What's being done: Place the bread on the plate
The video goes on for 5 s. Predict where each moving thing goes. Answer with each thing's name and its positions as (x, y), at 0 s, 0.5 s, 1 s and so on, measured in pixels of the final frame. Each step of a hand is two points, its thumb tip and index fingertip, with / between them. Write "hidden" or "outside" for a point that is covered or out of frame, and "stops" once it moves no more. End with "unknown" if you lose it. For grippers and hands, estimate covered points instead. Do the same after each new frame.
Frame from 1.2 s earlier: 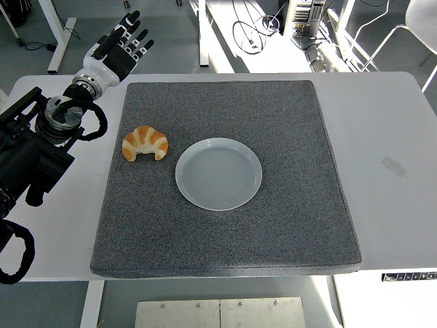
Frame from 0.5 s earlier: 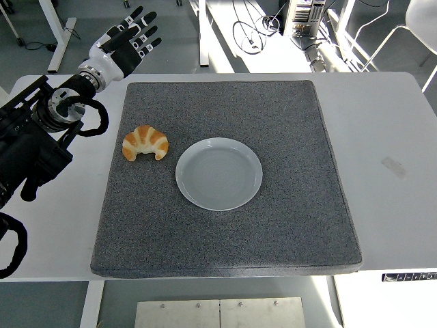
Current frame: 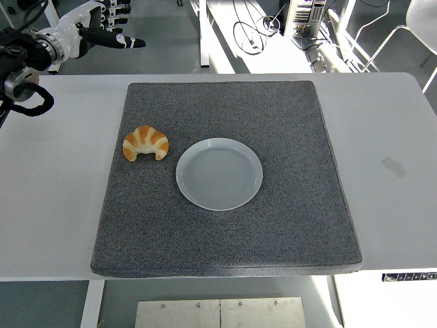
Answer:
croissant: (145, 142) (145, 142) (145, 142) (145, 142) (145, 142) (145, 142) (145, 142) (146, 143) (151, 116) (171, 73) (225, 87)
five-fingered robot hand: (144, 44)/(130, 1) (151, 92)/(157, 43) (144, 129)/(163, 81) (138, 152)/(163, 107) (138, 161)/(164, 117) (142, 161)/(165, 121) (141, 156)/(161, 126) (146, 153)/(162, 132) (152, 123)/(167, 105) (171, 79)/(187, 60) (226, 93)/(244, 75)

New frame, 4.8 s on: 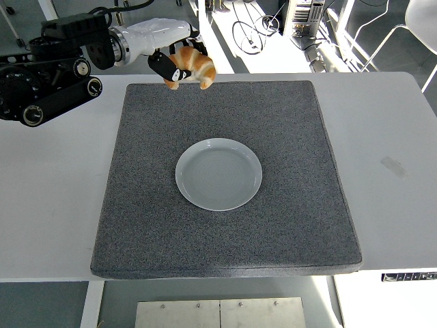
croissant: (190, 67) (246, 106) (256, 133) (240, 155) (221, 166) (221, 161) stops
five-fingered robot hand: (190, 73)/(206, 54) (247, 112)/(266, 96) (257, 138)/(277, 125) (240, 159)/(259, 148) (221, 169)/(240, 158) (219, 167)/(241, 152) (212, 164)/(256, 129) (217, 117)/(247, 72) (219, 75)/(220, 28) (198, 45)/(180, 15) (167, 26)/(148, 16)

